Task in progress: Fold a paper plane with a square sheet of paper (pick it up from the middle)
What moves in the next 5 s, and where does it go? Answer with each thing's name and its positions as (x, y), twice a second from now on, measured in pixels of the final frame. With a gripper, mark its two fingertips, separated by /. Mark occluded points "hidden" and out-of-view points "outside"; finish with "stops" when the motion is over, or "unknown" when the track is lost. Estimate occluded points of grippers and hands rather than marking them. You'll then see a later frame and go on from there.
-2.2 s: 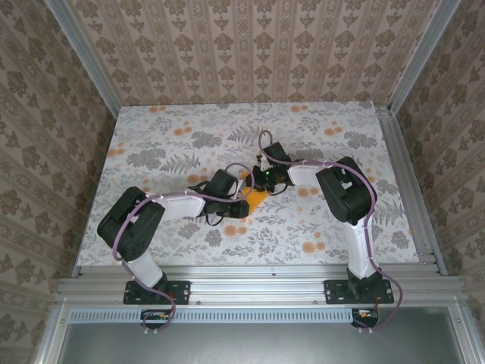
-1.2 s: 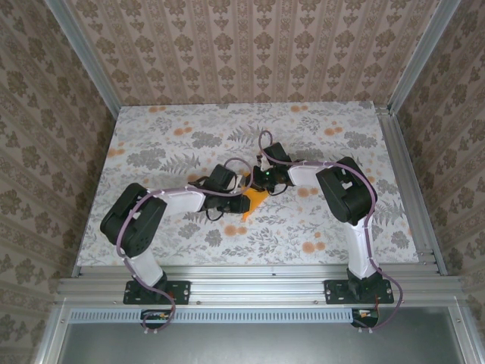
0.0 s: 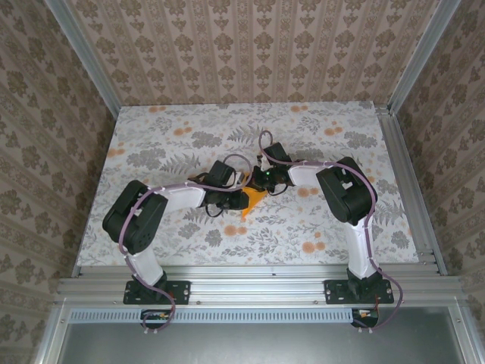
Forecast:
robot's right gripper: (245, 186)/(246, 187) (245, 186)/(246, 187) (245, 186)/(246, 187) (246, 187)/(246, 187) (246, 185)/(249, 186) (255, 186)/(256, 187) (249, 194)/(250, 194) stops

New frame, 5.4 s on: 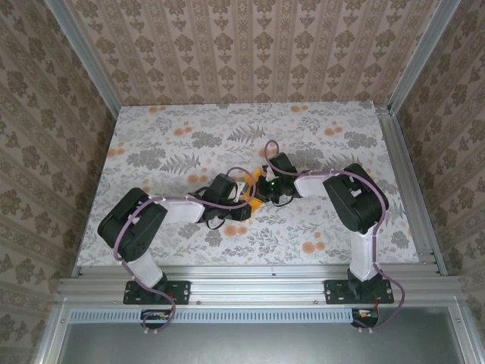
robot's right gripper: (250, 196)/(250, 196) (251, 197)/(251, 197) (252, 194)/(253, 195) (243, 201)/(244, 202) (243, 206)/(243, 206) (245, 200)/(246, 201) (250, 190)/(251, 190) (252, 183)/(253, 184) (259, 173)/(260, 174) (270, 165)/(272, 166) (262, 184)/(267, 187)

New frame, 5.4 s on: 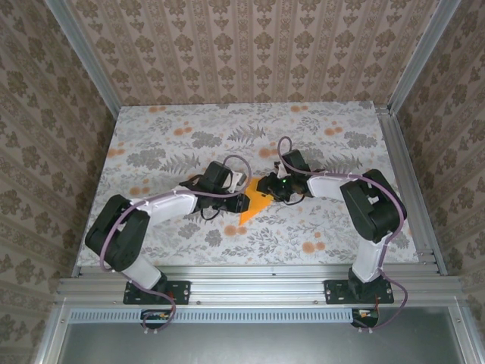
orange folded paper: (257, 197) (256, 197) (256, 197) (256, 196) (256, 191) (255, 189) (253, 187) (252, 188) (252, 189) (251, 185) (250, 183)
robot's left gripper: (242, 204)/(248, 205) (240, 201)/(247, 202) (243, 200)/(249, 201) (247, 200)/(248, 200) (249, 190)/(249, 190) (249, 189)/(249, 189) (247, 187)/(247, 187) (244, 189)/(246, 188) (234, 189)/(244, 187) (233, 209)/(245, 199) (237, 200)/(247, 189)
robot's right gripper: (256, 191)/(263, 195) (254, 194)/(261, 198) (254, 194)/(261, 198) (254, 193)/(262, 198) (254, 187)/(261, 194) (249, 177)/(254, 184) (250, 182)/(254, 188) (251, 182)/(252, 184) (251, 183)/(252, 183) (251, 179)/(251, 179) (251, 178)/(251, 178)

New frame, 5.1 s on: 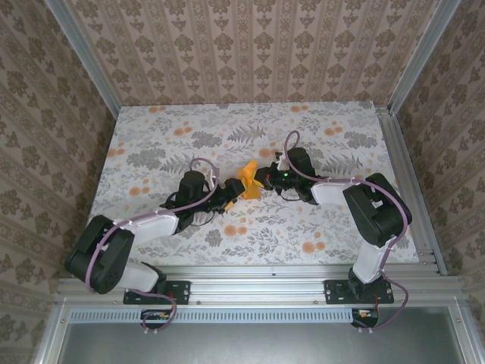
orange folded paper: (250, 182) (251, 184) (250, 184) (249, 183) (248, 183) (249, 186) (252, 192) (254, 198) (255, 202) stops
robot's left gripper: (236, 199)/(246, 188) (232, 204)/(242, 192) (240, 206)/(248, 194) (244, 195)/(247, 190) (244, 193)/(244, 192) (236, 191)/(236, 191) (208, 184)/(209, 184) (233, 200)/(235, 202) (252, 214)/(259, 221) (248, 207)/(260, 214) (211, 202)/(225, 202)
robot's right gripper: (251, 178)/(251, 178) (251, 177)/(252, 178) (250, 177)/(250, 177) (250, 177)/(250, 177) (250, 177)/(250, 177) (251, 176)/(255, 181) (269, 172)/(276, 179) (290, 167)/(299, 175) (299, 169)/(307, 177) (285, 188)/(290, 192) (252, 216)/(254, 217)

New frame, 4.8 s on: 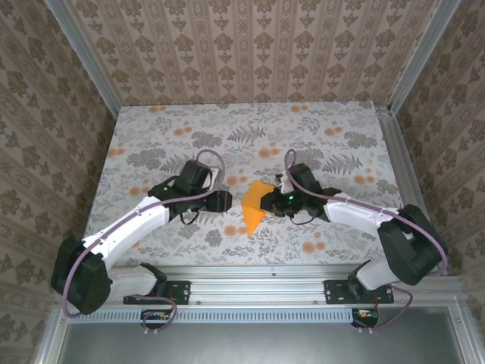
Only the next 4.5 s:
robot's left gripper: (215, 199)/(229, 201) (214, 201)/(227, 200) (218, 204)/(230, 203) (231, 210)/(242, 207) (240, 208)/(249, 205) (246, 202)/(250, 201) (248, 203)/(248, 203) (249, 203)/(249, 203) (252, 203)/(252, 203) (256, 204)/(257, 204)
robot's right gripper: (259, 206)/(261, 208) (253, 221)/(254, 222) (254, 223)/(255, 223) (255, 223)/(256, 223) (257, 223)/(257, 223) (257, 223)/(257, 223) (260, 221)/(261, 222) (265, 217)/(266, 217) stops

